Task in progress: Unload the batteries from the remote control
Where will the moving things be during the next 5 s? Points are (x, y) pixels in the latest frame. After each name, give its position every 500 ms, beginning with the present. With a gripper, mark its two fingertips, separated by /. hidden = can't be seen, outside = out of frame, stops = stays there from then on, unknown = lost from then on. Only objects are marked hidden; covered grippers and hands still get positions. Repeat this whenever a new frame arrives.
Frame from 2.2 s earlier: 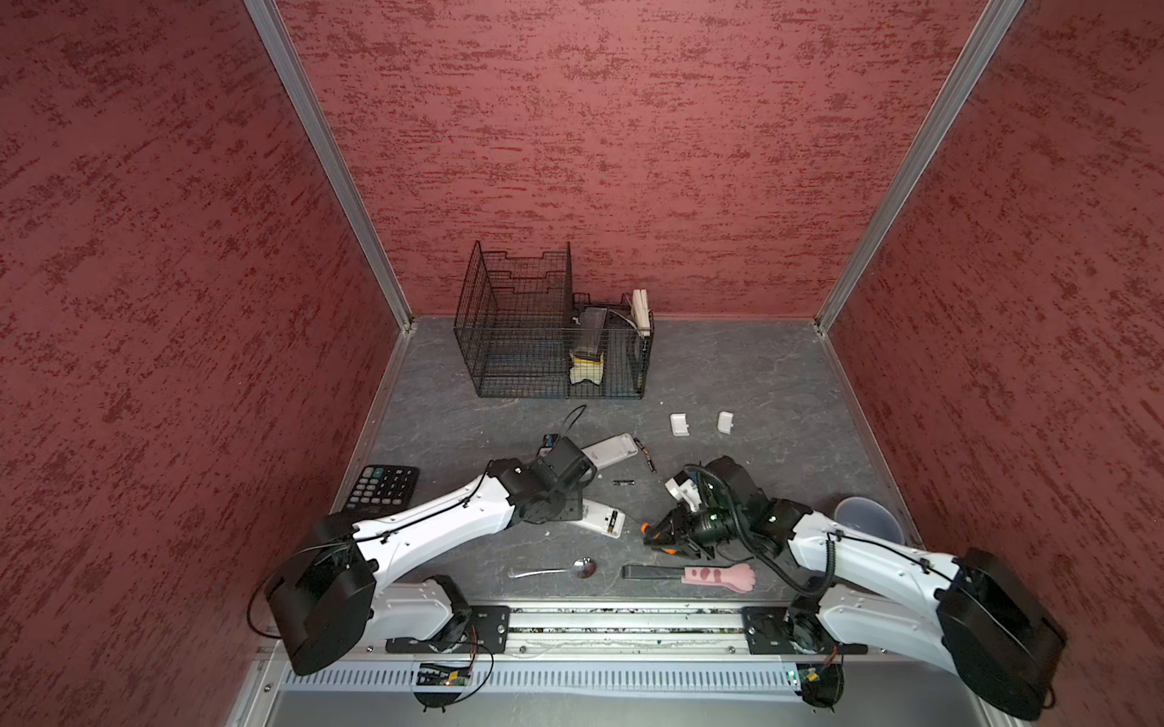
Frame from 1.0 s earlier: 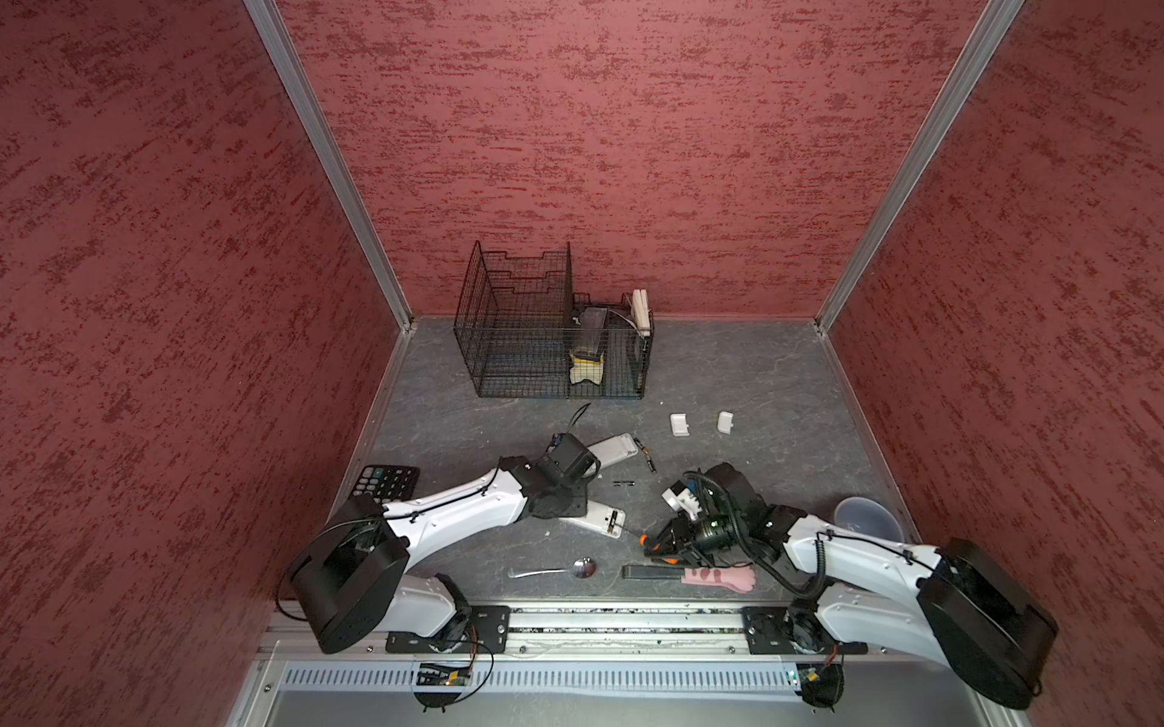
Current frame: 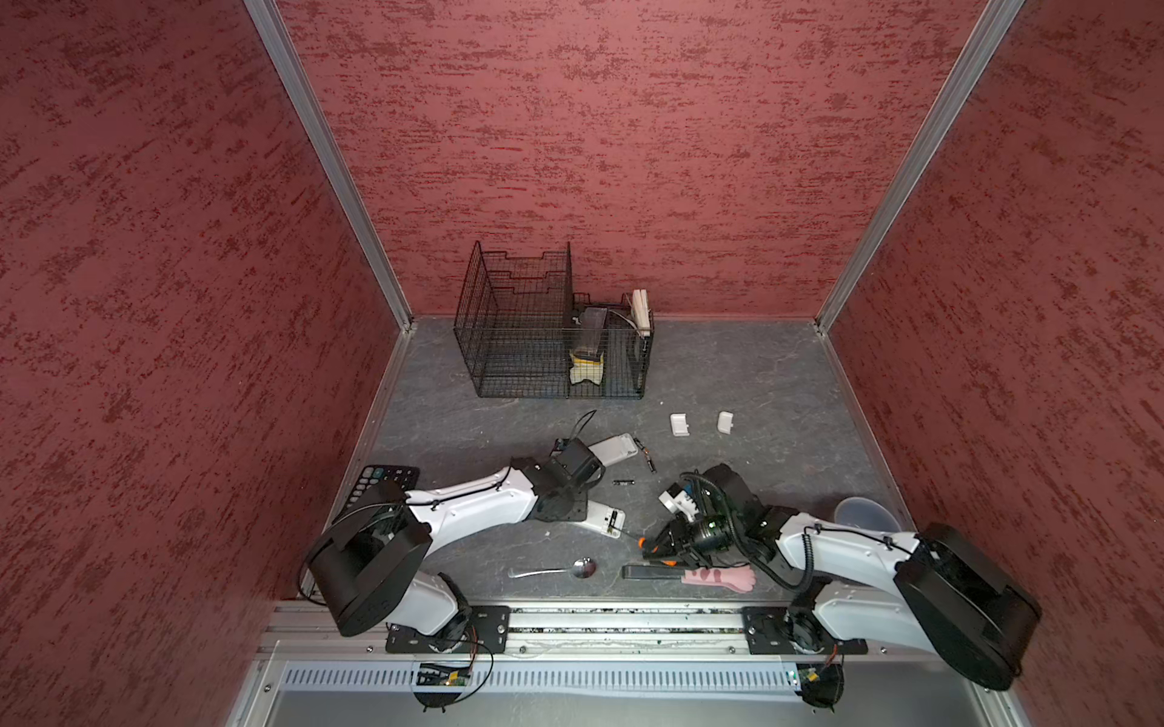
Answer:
orange and black screwdriver: (648, 543) (644, 543) (644, 543) (644, 543) (643, 541) (642, 536) (641, 531) (644, 535) (645, 536) (650, 529) (652, 516)
robot's right gripper: (643, 556)/(648, 560) (640, 555)/(645, 560) (640, 555)/(645, 559) (639, 554)/(644, 558) (639, 553)/(644, 557) (637, 545)/(642, 549) (637, 541)/(643, 545) (641, 546)/(647, 549) (642, 548)/(647, 551) (645, 540)/(651, 543) (652, 535)/(659, 538)

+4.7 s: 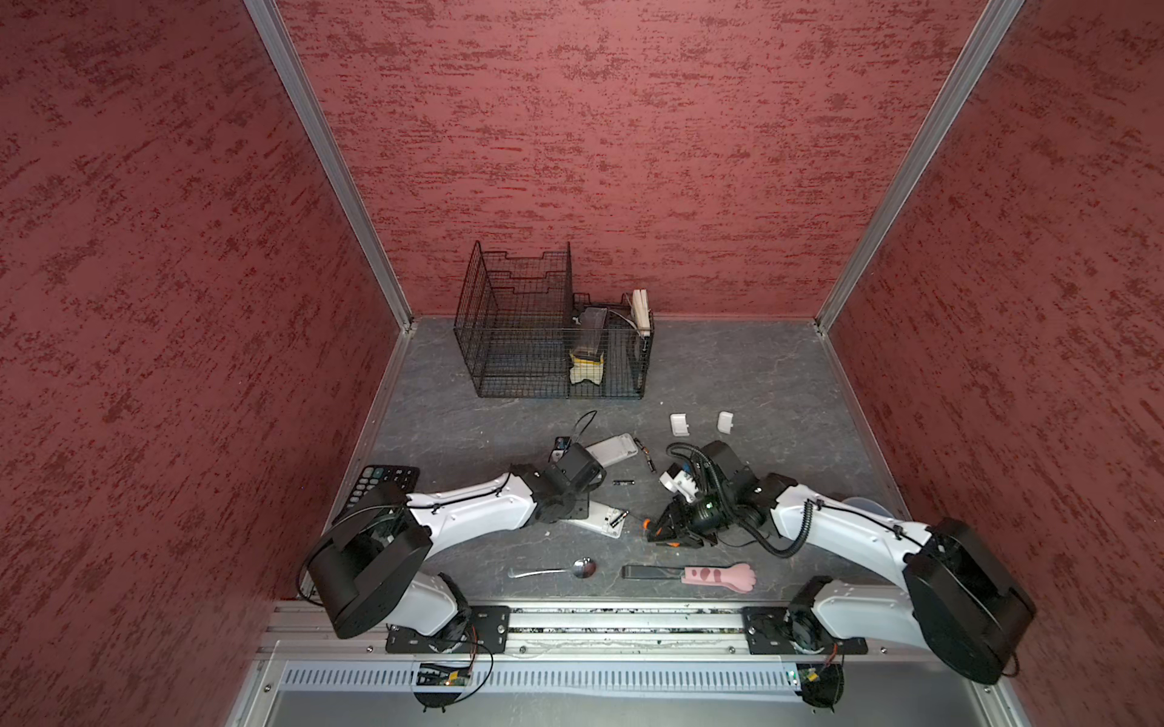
orange and black screwdriver: (651, 527) (653, 509) (650, 531) (648, 542) (645, 545) (646, 541) (650, 536) (653, 532) (670, 494) (686, 466) (695, 463)
small black battery: (618, 520) (618, 520) (618, 520) (618, 520) (618, 520) (620, 518) (623, 515) (635, 517) (646, 516) stops
robot's left gripper: (563, 502)/(581, 503) (563, 502)/(581, 502) (563, 502)/(581, 503) (563, 502)/(581, 503) (563, 502)/(581, 503) (563, 502)/(581, 503) (563, 502)/(581, 503) (563, 502)/(581, 503) (555, 500)/(578, 499) (542, 458)/(568, 453) (536, 454)/(562, 448)
robot's right gripper: (648, 538)/(655, 541) (649, 521)/(655, 524) (646, 544)/(653, 545) (642, 560)/(649, 561) (641, 561)/(647, 562) (640, 559)/(647, 561) (646, 551)/(652, 553) (648, 544)/(654, 546) (656, 515)/(663, 517) (686, 465)/(694, 468) (687, 473)/(695, 475)

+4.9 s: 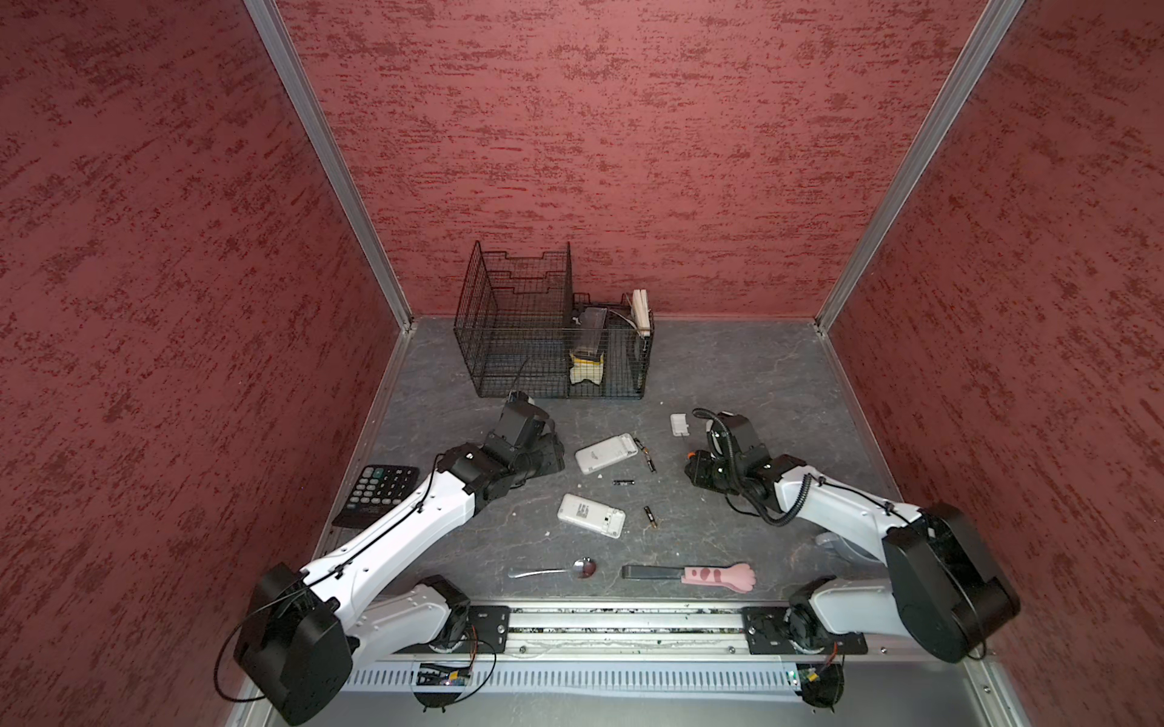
orange and black screwdriver: (695, 462) (697, 467) (697, 464) (696, 466) (695, 478) (693, 480) stops
robot's left gripper: (536, 454)/(562, 448) (536, 456)/(562, 450) (535, 463)/(562, 457) (534, 467)/(560, 461) (534, 468)/(560, 461) (531, 467)/(558, 460) (528, 466)/(555, 458) (499, 458)/(541, 443) (467, 424)/(511, 410) (431, 415)/(478, 400) (418, 427)/(463, 410)
robot's right gripper: (686, 469)/(695, 472) (687, 479)/(696, 481) (688, 477)/(696, 479) (689, 473)/(697, 475) (685, 490)/(693, 492) (684, 490)/(692, 493) (682, 491)/(694, 495) (676, 485)/(708, 494) (693, 441)/(733, 450) (724, 405)/(768, 418) (735, 399)/(782, 410)

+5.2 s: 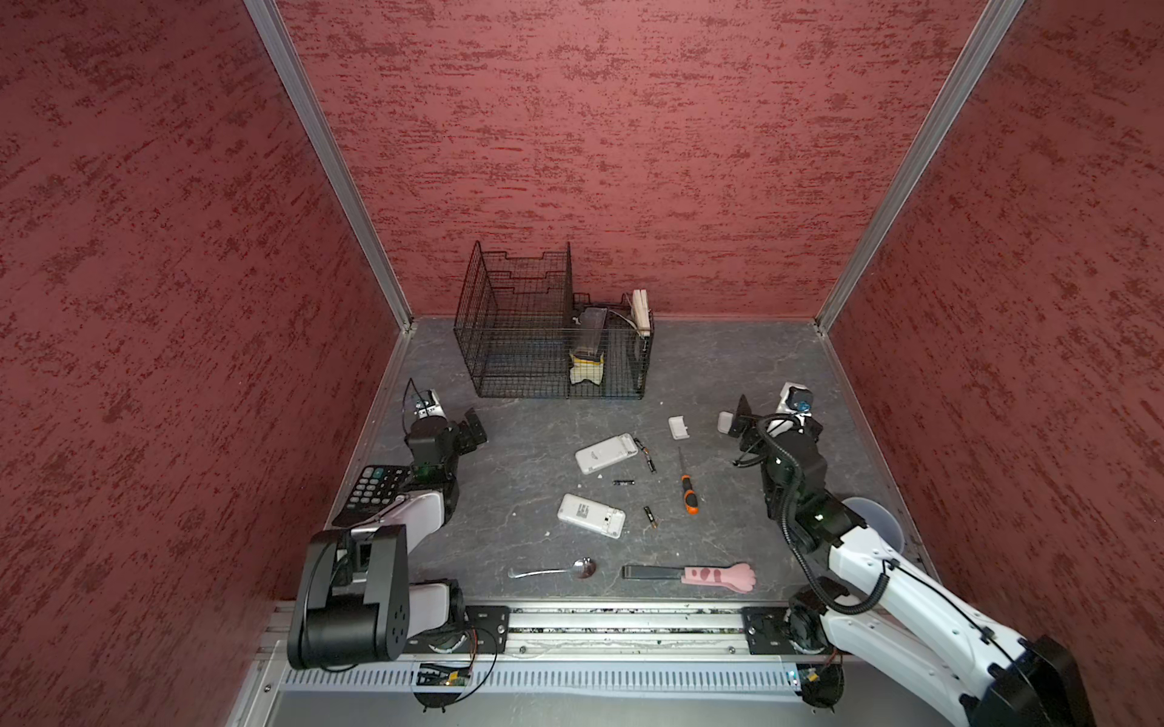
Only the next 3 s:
robot's left gripper: (429, 425)/(471, 411) (449, 407)/(490, 402) stops
robot's right gripper: (744, 398)/(795, 408) (773, 407)/(823, 422) (775, 404)/(822, 418) (771, 401)/(816, 413) stops

